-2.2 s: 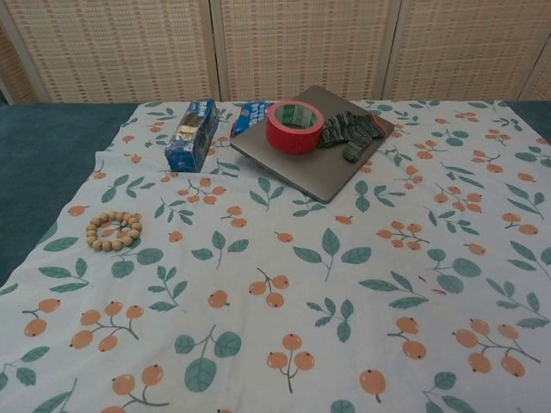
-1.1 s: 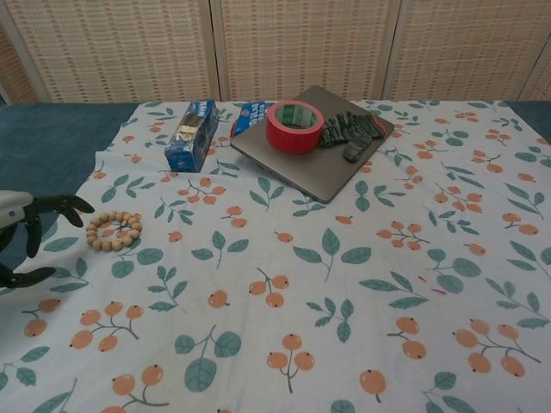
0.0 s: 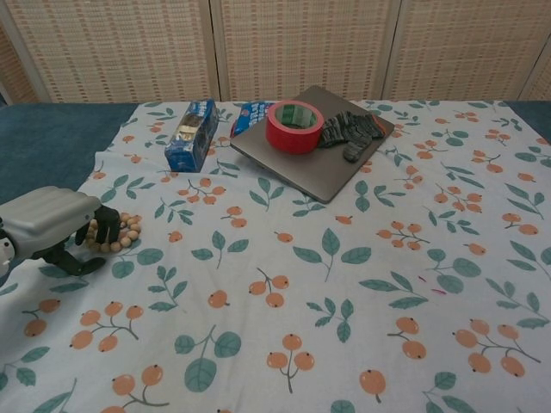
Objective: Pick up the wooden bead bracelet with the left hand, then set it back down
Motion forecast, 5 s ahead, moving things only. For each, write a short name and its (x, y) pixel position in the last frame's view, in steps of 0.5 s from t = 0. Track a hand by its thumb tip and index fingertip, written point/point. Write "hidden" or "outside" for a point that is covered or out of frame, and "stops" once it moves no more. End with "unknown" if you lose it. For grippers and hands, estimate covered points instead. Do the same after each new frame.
wooden bead bracelet: (114, 232) (109, 233) (96, 221) (74, 203) (76, 191) (95, 168) (96, 159) (98, 148) (97, 143) stops
left robot hand: (104, 261)/(113, 241) (110, 249)/(112, 238) (97, 219)/(101, 212) (77, 184)/(80, 179) (87, 170)/(82, 171) (103, 147)/(101, 150) (99, 140)/(102, 146) (100, 130)/(106, 141) (98, 126)/(105, 137) (91, 113)/(103, 130) (88, 111)/(101, 127)

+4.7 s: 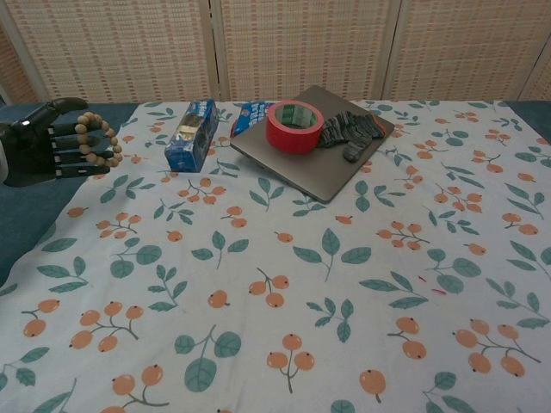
wooden bead bracelet: (98, 139) (99, 140) (99, 140) (101, 139) (107, 139) (109, 141) (110, 141) (107, 142) (103, 141) stops
left robot hand: (88, 105)/(102, 126) (88, 114)/(101, 127) (87, 118)/(99, 127) (87, 119)/(100, 126) (91, 120)/(104, 126) (89, 128)/(109, 128) (112, 127)/(113, 130) (112, 125)/(110, 132) (95, 110)/(103, 128) (87, 108)/(101, 126) (84, 120)/(100, 126)

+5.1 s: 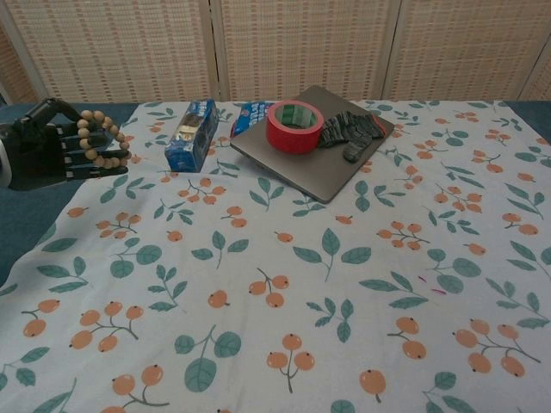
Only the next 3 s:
wooden bead bracelet: (103, 139) (108, 144) (102, 147) (93, 179) (110, 228) (113, 238) (113, 238)
left robot hand: (83, 122)/(100, 126) (93, 132)/(106, 131) (91, 137)/(104, 135) (87, 181)/(100, 163) (99, 229)/(121, 185) (56, 198)/(81, 135) outside

